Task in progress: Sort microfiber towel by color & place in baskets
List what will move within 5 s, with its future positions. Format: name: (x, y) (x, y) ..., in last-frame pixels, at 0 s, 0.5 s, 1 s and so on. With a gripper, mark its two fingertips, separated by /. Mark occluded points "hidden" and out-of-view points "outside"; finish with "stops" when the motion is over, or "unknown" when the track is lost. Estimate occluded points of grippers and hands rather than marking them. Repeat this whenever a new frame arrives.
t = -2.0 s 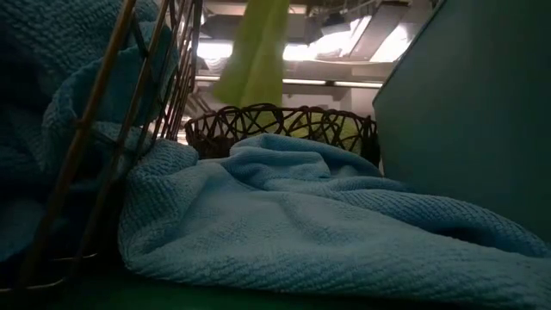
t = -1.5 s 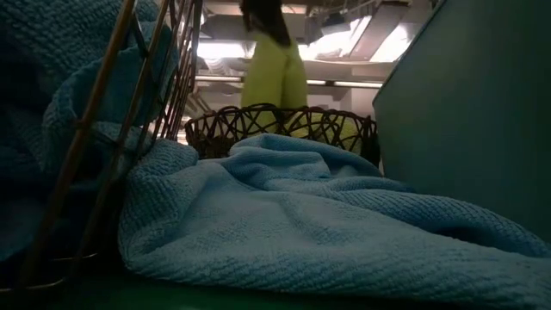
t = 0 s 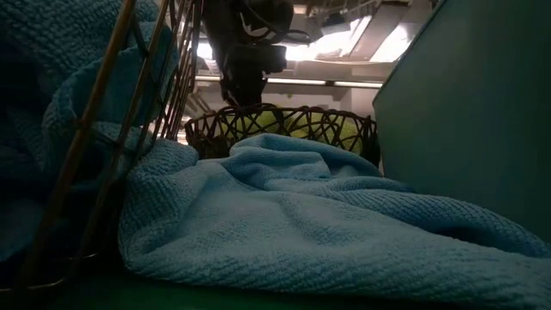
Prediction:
green microfiber towel: (253, 133) (253, 133) (253, 133) (253, 133) (253, 133) (249, 129) (243, 122) stops
left gripper: (256, 126)/(250, 124) (256, 126)/(250, 124) (256, 126)/(249, 124) (259, 125)/(246, 122) (268, 118)/(240, 107) (284, 98)/(251, 85) (284, 73)/(251, 59) (260, 51)/(230, 39) (222, 42)/(196, 33) (194, 53)/(172, 47) (172, 77)/(153, 73)

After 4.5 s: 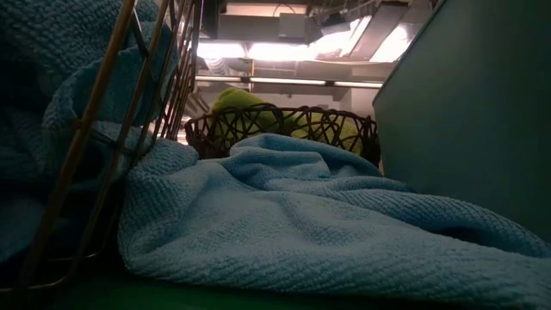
yellow microfiber towel: hidden hidden hidden hidden hidden (177, 138) (205, 84) (295, 30) (372, 3) (410, 11) (438, 23)
left gripper: (194, 53)/(172, 47) (172, 77)/(153, 73) (168, 125)/(148, 119) (165, 158)/(152, 155) (170, 133)/(160, 130) (174, 108)/(169, 106) (208, 14)/(202, 12) outside outside outside outside

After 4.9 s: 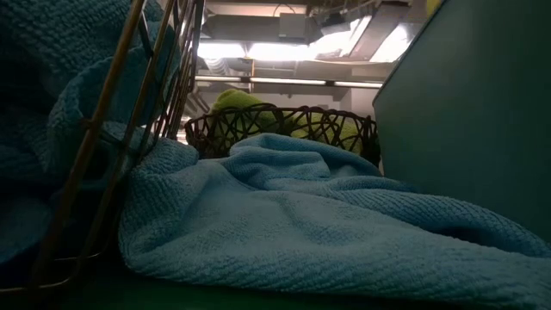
yellow microfiber towel: (441, 17) (428, 49) (416, 80) hidden hidden (411, 74) stops
left gripper: outside outside (435, 67)/(430, 69) (430, 89)/(424, 90) (429, 89)/(417, 87) (424, 43)/(405, 46) (396, 12)/(375, 25) (359, 20)/(333, 28) (322, 28)/(291, 30) (308, 31)/(274, 31) (308, 31)/(274, 31)

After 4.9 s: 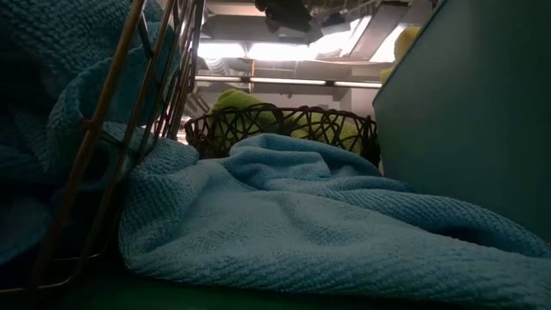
green microfiber towel: hidden hidden hidden hidden (415, 43) (398, 29) (347, 39) (305, 81) (301, 116) stops
left gripper: (308, 31)/(274, 31) (308, 31)/(274, 31) (306, 29)/(271, 28) (283, 34)/(259, 37) (257, 71)/(240, 74) (246, 96)/(231, 95) (237, 102)/(224, 100) (227, 106)/(215, 103) (222, 114)/(210, 110) (211, 127)/(198, 123) (200, 139)/(186, 135)

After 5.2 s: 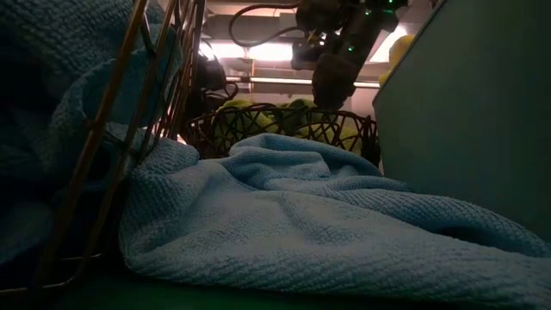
metal wire basket: (95, 129) (95, 129) (95, 129) (95, 129) (93, 129) (87, 127) (82, 125) (81, 125) (82, 125) (80, 124) (75, 124)
bundle of blue towels: (77, 120) (77, 120) (77, 120) (77, 120) (74, 120) (67, 119) (60, 119) (59, 119) (59, 119) (54, 120) (41, 120)
right gripper: (315, 126)/(320, 127) (313, 125)/(325, 125) (301, 102)/(317, 98) (305, 97)/(319, 91) stops

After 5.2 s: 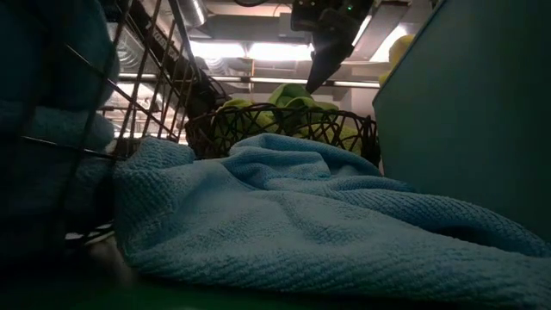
metal wire basket: (73, 123) (71, 123) (69, 122) (67, 121) (67, 121) (73, 122) (79, 122) (89, 124) (106, 128) (110, 129) (110, 129)
bundle of blue towels: (36, 121) (33, 121) (25, 122) (17, 124) (11, 125) (17, 127) (22, 128) (33, 129) (63, 128) (73, 128) (72, 128)
right gripper: (307, 94)/(320, 87) (307, 94)/(320, 87) (307, 94)/(320, 87) (307, 94)/(320, 87) (307, 94)/(320, 87) (307, 94)/(320, 87) (307, 93)/(320, 86) (306, 91)/(319, 84) (313, 65)/(326, 58) (332, 46)/(346, 39) (345, 42)/(359, 35)

